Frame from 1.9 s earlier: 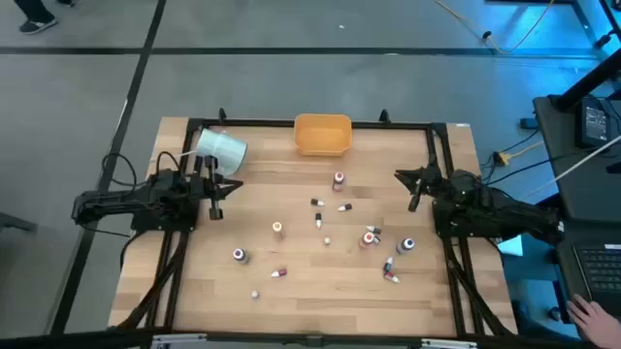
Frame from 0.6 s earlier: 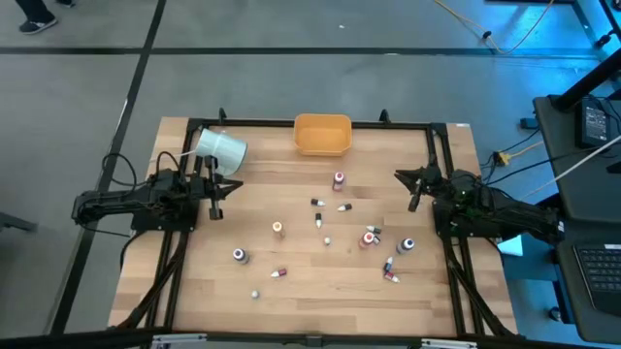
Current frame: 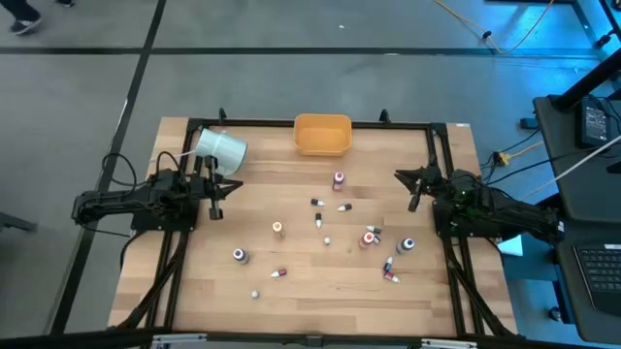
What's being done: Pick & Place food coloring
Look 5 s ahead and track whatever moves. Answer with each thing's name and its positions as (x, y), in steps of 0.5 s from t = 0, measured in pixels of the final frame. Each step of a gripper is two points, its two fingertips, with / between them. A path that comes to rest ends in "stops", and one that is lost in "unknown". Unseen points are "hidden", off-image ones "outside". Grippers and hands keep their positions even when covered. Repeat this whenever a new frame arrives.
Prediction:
pink food coloring bottle with white cap: (339, 181) (339, 181) (339, 181) (339, 181) (339, 181) (339, 181) (339, 181) (338, 181) (335, 153) (341, 124) (340, 125)
robot's right gripper: (395, 174)/(396, 171) (394, 175)/(395, 172) (395, 170)/(397, 168) (402, 159)/(407, 151) (392, 149)/(398, 135) (343, 170)/(349, 151) (336, 185)/(341, 168) (336, 183)/(338, 174) (332, 158)/(335, 152) (342, 114)/(347, 110) (337, 124)/(342, 120)

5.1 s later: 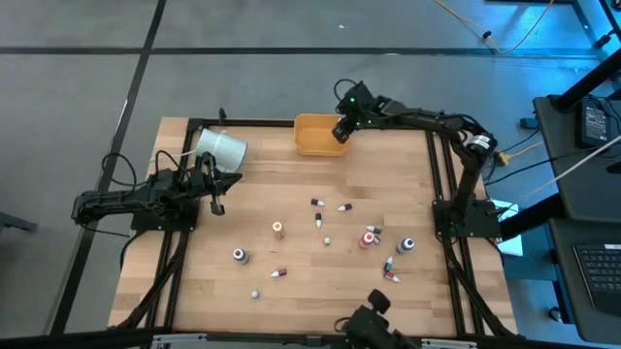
small dark dropper bottle: (345, 207) (345, 207) (345, 207) (345, 207) (345, 207) (345, 207) (345, 207) (341, 193) (321, 137) (310, 119) (306, 133)
robot's right gripper: (338, 125)/(343, 121) (336, 126)/(342, 120) (328, 119)/(333, 111) (341, 190)/(338, 180) (348, 206)/(346, 196) (348, 211)/(346, 201) (349, 213)/(347, 204) (344, 194)/(344, 190) (318, 125)/(319, 120) (311, 125)/(313, 121) (313, 143)/(314, 139)

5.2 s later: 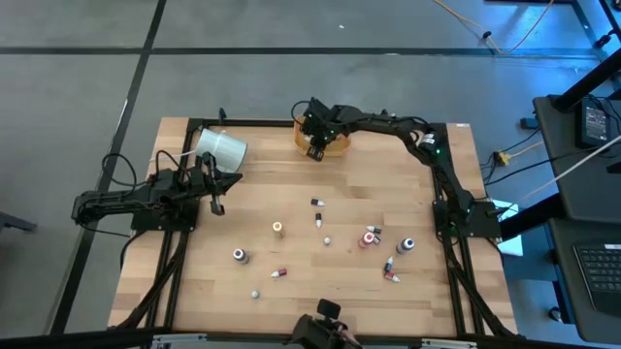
robot's left gripper: (243, 176)/(243, 176) (243, 175)/(243, 176) (235, 171)/(235, 171) (229, 172)/(229, 173) (229, 172)/(229, 173) (229, 170)/(229, 174) (232, 162)/(233, 175) (257, 173)/(257, 185) (305, 183)/(304, 196) (319, 187)/(319, 199) (318, 197)/(317, 208)
robot's right gripper: (313, 145)/(315, 141) (312, 146)/(315, 140) (300, 139)/(304, 129) (321, 150)/(325, 140) (330, 150)/(334, 141) (330, 150)/(334, 141) (330, 150)/(334, 141) (329, 150)/(334, 141) (344, 151)/(349, 141) (354, 161)/(359, 151) (356, 163)/(361, 153)

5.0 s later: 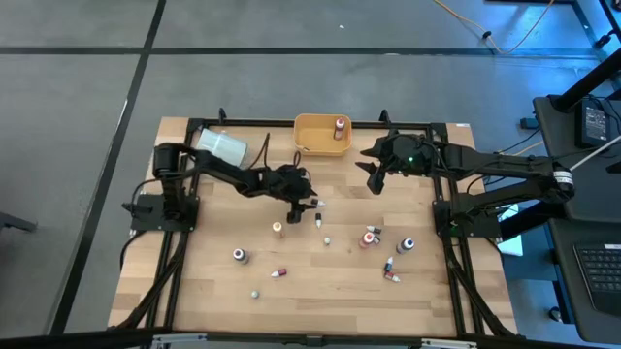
small dark dropper bottle: (317, 203) (317, 203) (317, 203) (317, 203) (318, 188) (318, 170) (316, 135) (312, 143) stops
robot's left gripper: (318, 197)/(317, 208) (317, 196)/(316, 207) (315, 199)/(315, 208) (315, 200)/(315, 207) (316, 202)/(316, 206) (317, 166)/(318, 170) (313, 135)/(315, 139) (311, 145)/(313, 148) (310, 143)/(312, 147) (310, 143)/(313, 148) (315, 124)/(318, 131)

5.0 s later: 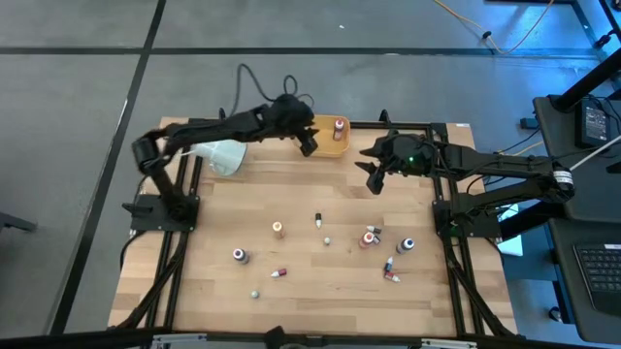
robot's left gripper: (315, 124)/(318, 131) (296, 144)/(299, 151) (288, 165)/(289, 173) stops
robot's right gripper: (355, 163)/(360, 153) (343, 169)/(345, 156) (326, 198)/(325, 180) (325, 216)/(318, 199) (323, 219)/(313, 205) (324, 226)/(313, 214) (323, 223)/(316, 216) (323, 221)/(320, 218) (322, 221)/(320, 218) (323, 227)/(319, 216) (312, 223)/(311, 212)

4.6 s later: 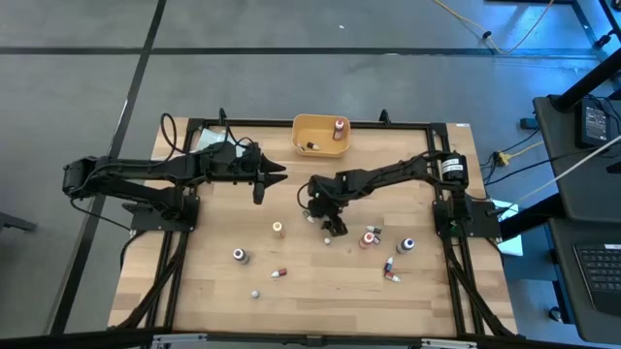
small dark green dropper bottle: (309, 216) (309, 216) (308, 216) (308, 215) hidden (313, 132) (312, 140) stops
robot's right gripper: (321, 228)/(317, 216) (310, 221)/(310, 210) (306, 225)/(307, 214) (308, 218)/(308, 214) (305, 170)/(306, 166) (314, 135)/(316, 132) (316, 145)/(319, 141) (316, 146)/(319, 143) (315, 144)/(320, 136) (327, 171)/(328, 160) (366, 208)/(366, 198)

